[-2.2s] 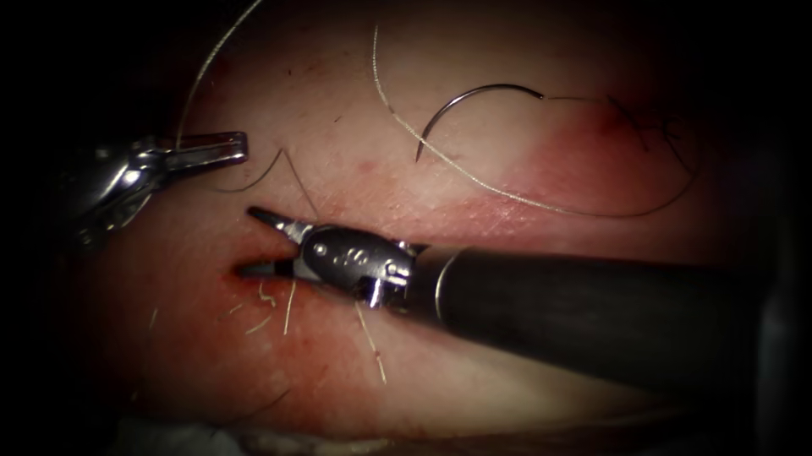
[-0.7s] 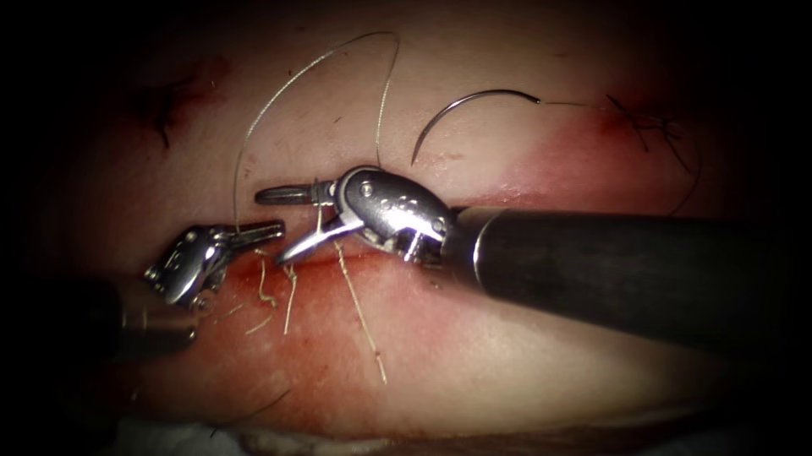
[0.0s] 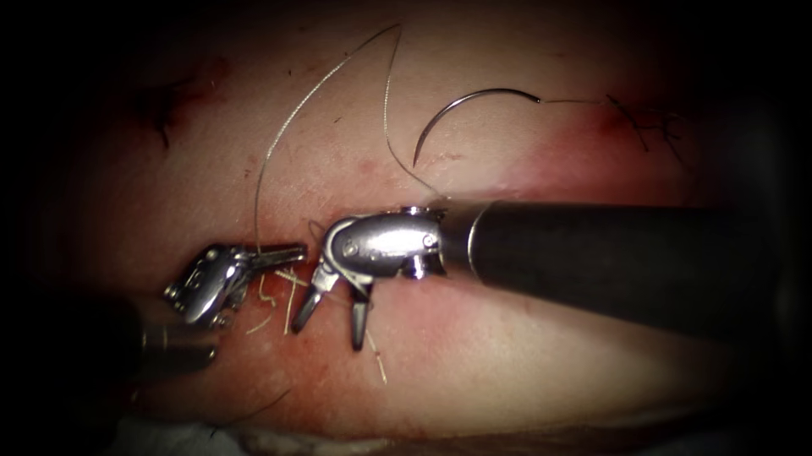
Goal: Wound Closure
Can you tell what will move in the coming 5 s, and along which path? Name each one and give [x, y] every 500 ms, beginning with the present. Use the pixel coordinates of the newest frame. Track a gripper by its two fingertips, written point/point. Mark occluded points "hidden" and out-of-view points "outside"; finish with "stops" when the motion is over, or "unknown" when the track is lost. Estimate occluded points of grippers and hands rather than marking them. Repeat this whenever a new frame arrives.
white suture thread: [391, 175] [391, 177] [390, 177] [386, 179] [383, 203] [377, 239] [372, 248] [369, 251] [363, 252] [371, 243] [384, 228]
left gripper: [304, 248]/[306, 257] [301, 256]/[301, 265] [299, 260]/[299, 270] [289, 270]/[289, 280] [288, 326]/[288, 337] [307, 424]/[307, 433] outside outside [279, 450]/[279, 454] [313, 441]/[312, 453] [354, 413]/[351, 436]
right gripper: [294, 331]/[357, 350] [338, 350]/[395, 353] [356, 357]/[384, 355] [355, 343]/[364, 344] [343, 254]/[350, 257] [318, 194]/[324, 200] [317, 172]/[325, 195] [322, 155]/[333, 198] [350, 147]/[361, 208] [332, 196]/[336, 260] [287, 255]/[285, 318]

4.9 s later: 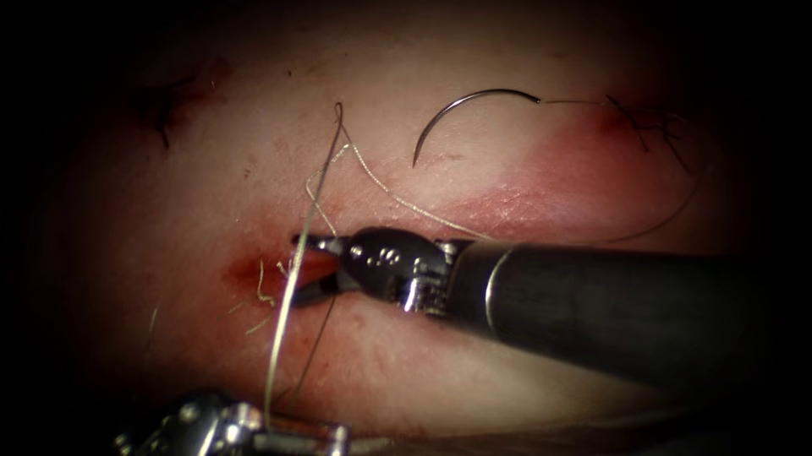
white suture thread: [381, 234] [400, 193] [413, 173] [414, 172] [412, 172] [409, 168] [406, 170] [404, 168] [404, 168] [403, 155] [404, 143]
left gripper: [348, 432]/[345, 451] [374, 280]/[373, 299] [400, 215]/[398, 229] [381, 224]/[380, 236] [357, 244]/[357, 255] [337, 263]/[337, 274] [334, 276]/[334, 288] [334, 283]/[334, 294] [327, 274]/[327, 284] [315, 209]/[315, 220] [316, 126]/[317, 137]
right gripper: [292, 239]/[291, 303] [287, 302]/[283, 366] [299, 309]/[295, 377] [318, 266]/[300, 334] [338, 227]/[309, 285] [359, 199]/[324, 239] [332, 194]/[293, 229] [320, 178]/[284, 205] [319, 191]/[302, 203] [326, 244]/[318, 251] [330, 302]/[324, 310]

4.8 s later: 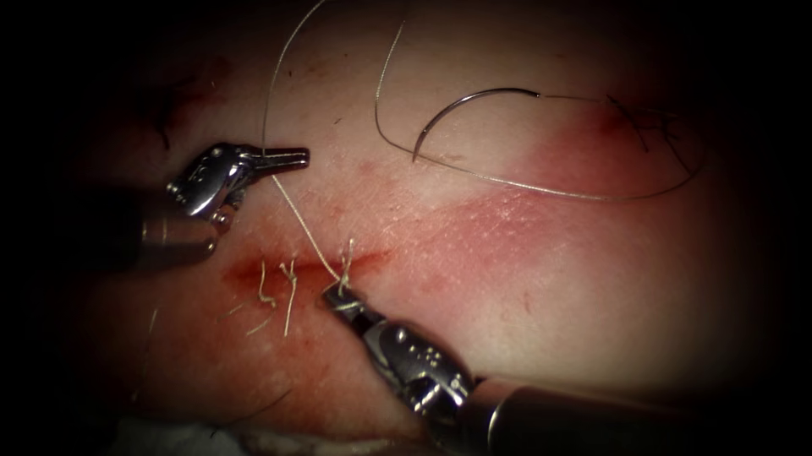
white suture thread: [402, 142] [407, 145] [412, 148] [415, 149] [417, 149] [415, 154] [409, 158] [400, 159] [399, 160] [398, 161] [404, 147]
left gripper: [307, 152]/[308, 163] [330, 87]/[331, 98] [354, 22]/[354, 32] outside outside outside [320, 1]/[321, 7] [295, 7]/[297, 16] [304, 22]/[305, 38] [311, 32]/[311, 49] [312, 34]/[312, 52]
right gripper: [332, 288]/[325, 295] [326, 324]/[322, 332] [320, 361]/[320, 370] [318, 366]/[319, 375] [316, 370]/[317, 380] [346, 407]/[352, 418] [374, 393]/[375, 418] [344, 229]/[319, 290] [302, 201]/[276, 257] [283, 214]/[268, 251] [305, 234]/[299, 256]

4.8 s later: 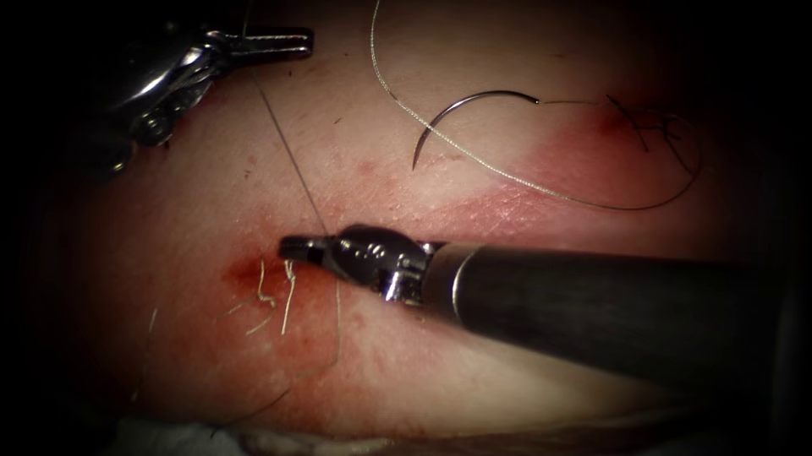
white suture thread: [398, 161] [413, 127] [422, 109] [422, 114] [424, 116] [425, 121] stops
left gripper: [312, 34]/[312, 52] outside outside [275, 32]/[289, 117] [177, 150]/[192, 236] [279, 304]/[287, 372] [345, 349]/[354, 413] [364, 343]/[375, 398] [345, 342]/[350, 363] [321, 309]/[324, 321] [317, 299]/[320, 311]
right gripper: [280, 242]/[279, 252] [342, 223]/[330, 262] [403, 226]/[383, 283] [460, 263]/[440, 320] [476, 287]/[456, 343] [481, 291]/[460, 350] [478, 296]/[458, 355] [467, 304]/[448, 363] [443, 310]/[430, 370] [391, 279]/[383, 340] [343, 261]/[340, 324]

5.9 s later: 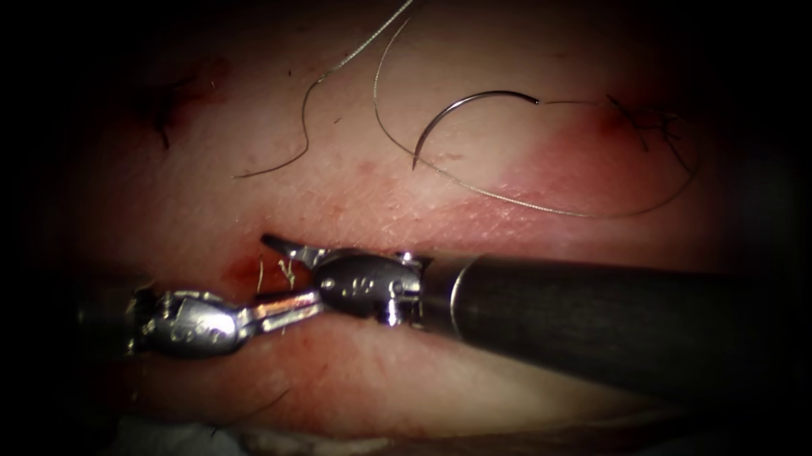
left gripper: [320, 295]/[322, 308] [311, 298]/[315, 311] [296, 299]/[299, 312] [239, 276]/[246, 299] [160, 202]/[184, 270] [169, 230]/[195, 310] [139, 224]/[162, 297] [166, 223]/[194, 291] [209, 238]/[233, 313] [265, 262]/[277, 355] [280, 238]/[287, 338]
right gripper: [263, 237]/[268, 308] [258, 265]/[261, 301] [266, 289]/[266, 309] [338, 298]/[332, 363] [420, 306]/[410, 370] [414, 311]/[405, 375] [415, 315]/[405, 380] [419, 313]/[409, 377] [422, 304]/[413, 371] [426, 290]/[415, 363] [485, 249]/[473, 325]

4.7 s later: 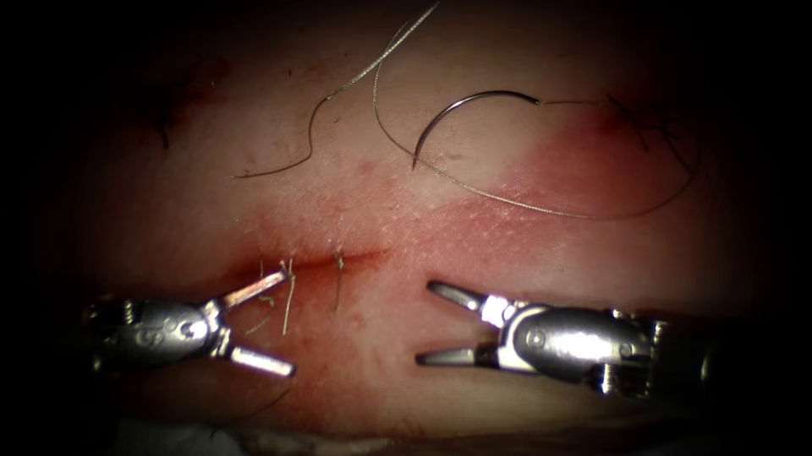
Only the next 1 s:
left gripper: [287, 272]/[294, 371] [275, 215]/[283, 317] [270, 215]/[274, 313]
right gripper: [428, 285]/[416, 360] [524, 224]/[511, 301] [571, 219]/[557, 296]

